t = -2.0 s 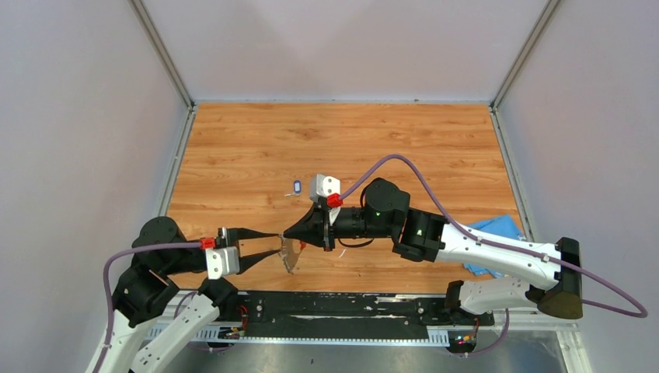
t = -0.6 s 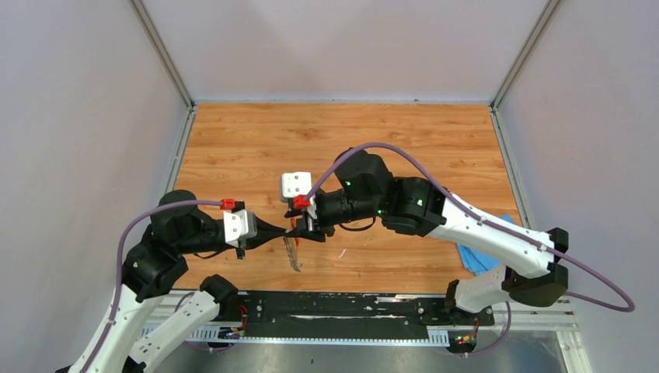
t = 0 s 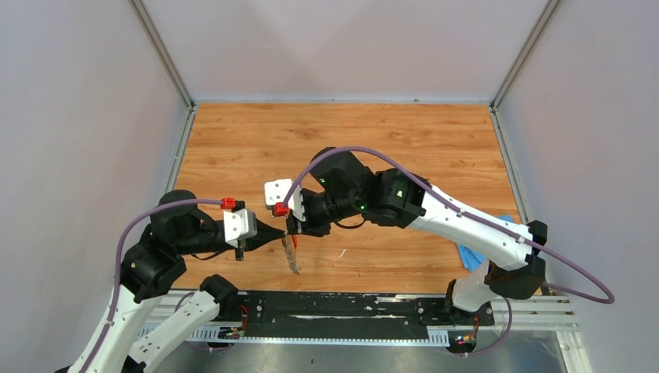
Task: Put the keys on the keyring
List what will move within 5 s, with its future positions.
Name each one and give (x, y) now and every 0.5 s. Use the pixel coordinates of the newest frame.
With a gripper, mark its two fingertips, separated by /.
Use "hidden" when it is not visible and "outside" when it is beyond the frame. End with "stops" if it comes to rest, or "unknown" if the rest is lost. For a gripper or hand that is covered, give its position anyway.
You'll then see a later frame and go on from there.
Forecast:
robot's left gripper: (286, 234)/(286, 234) (285, 233)/(285, 233) (283, 230)/(284, 241) (279, 235)/(279, 239) (279, 233)/(280, 245) (280, 242)/(281, 246) (279, 244)/(279, 244) (279, 245)/(279, 245) (277, 239)/(278, 252) (281, 241)/(281, 247) (282, 240)/(282, 240)
robot's right gripper: (288, 232)/(287, 223) (286, 232)/(286, 232) (293, 232)/(293, 232) (285, 237)/(285, 237) (285, 240)/(285, 240) stops

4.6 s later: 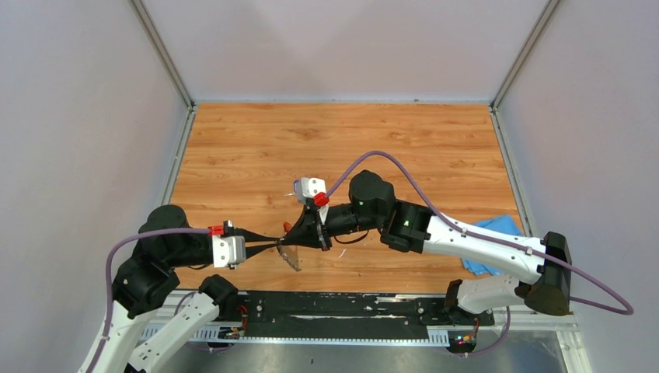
robot's left gripper: (281, 242)/(281, 242) (283, 238)/(283, 238) (284, 235)/(284, 235) (283, 232)/(283, 232) (283, 231)/(283, 231) (281, 228)/(282, 234) (278, 230)/(280, 244) (278, 232)/(279, 244) (274, 238)/(275, 241) (275, 242)/(275, 243) (267, 235)/(269, 245)
robot's right gripper: (280, 242)/(280, 242) (282, 241)/(282, 238) (284, 235)/(283, 223) (286, 233)/(285, 231) (284, 230)/(284, 229) (282, 232)/(282, 232) (283, 235)/(283, 235) stops

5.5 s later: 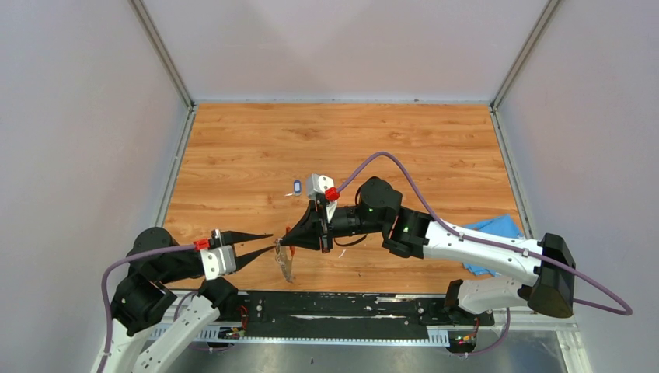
robot's right gripper: (280, 241)/(280, 241) (280, 242)/(280, 242) (280, 242)/(280, 242) (278, 239)/(278, 239) (278, 237)/(278, 237) (281, 238)/(281, 238) (280, 238)/(280, 238) (281, 240)/(281, 240) (281, 238)/(279, 220) (285, 241)/(283, 230) (282, 236)/(281, 232)

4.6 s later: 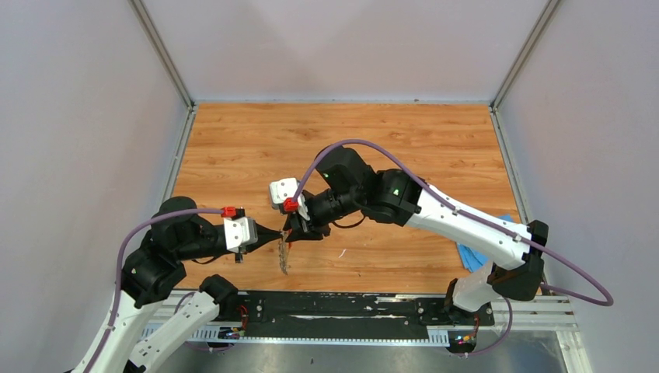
metal keyring with red handle: (285, 249) (287, 249) (288, 248) (289, 247) (288, 246) (287, 245) (286, 247) (287, 248) (295, 242) (308, 229) (315, 208)
robot's left gripper: (283, 235)/(283, 235) (283, 235)/(283, 235) (282, 234)/(282, 236) (269, 221)/(274, 243) (274, 222)/(277, 238) (275, 228)/(276, 241) (276, 235)/(276, 236) (278, 239)/(278, 239) (278, 237)/(278, 244) (256, 184)/(277, 215) (230, 172)/(260, 193)
robot's right gripper: (285, 240)/(283, 231) (282, 235)/(281, 233) (281, 232)/(281, 232) (286, 229)/(286, 229) (286, 223)/(286, 223) (282, 229)/(282, 229) (280, 231)/(280, 231) (278, 229)/(278, 229) (282, 225)/(282, 225) (313, 207)/(313, 207) (317, 188)/(317, 188)

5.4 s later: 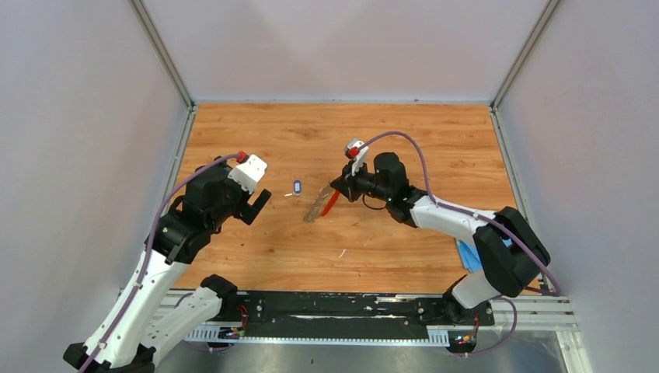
metal keyring with red handle: (322, 203) (334, 208) (346, 208) (347, 205) (350, 209) (350, 211) stops
robot's left gripper: (227, 178)/(256, 198) (226, 188)/(253, 209) (233, 191)/(259, 215) (242, 190)/(264, 215) (243, 183)/(265, 207) (247, 186)/(268, 209) (246, 185)/(268, 207) (247, 184)/(269, 206) (246, 185)/(268, 207) (246, 184)/(268, 207) (243, 186)/(263, 212)
robot's right gripper: (331, 183)/(331, 183) (348, 191)/(348, 191) (348, 183)/(348, 183) (355, 179)/(356, 179) (351, 172)/(361, 167) (333, 201)/(342, 190) (322, 207)/(327, 198) (331, 222)/(334, 215) (327, 223)/(330, 216) (327, 213)/(327, 213) (325, 214)/(325, 214)

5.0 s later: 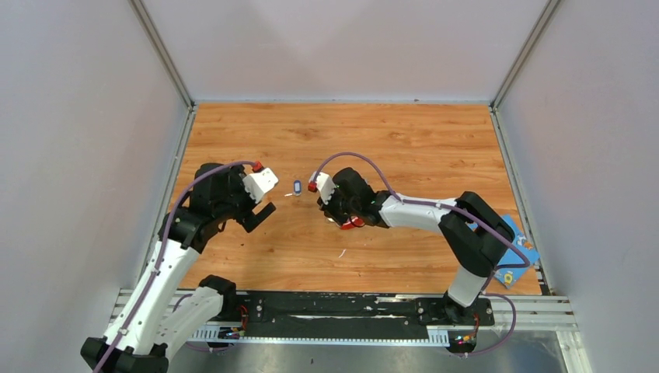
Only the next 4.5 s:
metal keyring with red handle: (347, 214) (348, 214) (347, 213) hidden hidden (314, 226) (321, 236) (313, 239) (305, 243) (298, 244)
key with black tag: hidden hidden (364, 185) (364, 185) hidden hidden (333, 243) (325, 251) (317, 259) (309, 262)
robot's left gripper: (243, 186)/(263, 211) (245, 187)/(265, 214) (244, 187)/(264, 213) (243, 187)/(263, 213) (247, 193)/(264, 222) (274, 204)/(282, 235) (289, 216)/(293, 234) (288, 226)/(290, 240) (289, 228)/(290, 240) (289, 236)/(290, 238)
robot's right gripper: (325, 214)/(325, 214) (321, 219)/(326, 211) (324, 220)/(327, 215) (325, 215)/(325, 215) (323, 212)/(323, 212) (314, 212)/(314, 212) (305, 228)/(305, 228) (298, 232)/(298, 232) (294, 238)/(294, 238) (290, 240)/(290, 240)

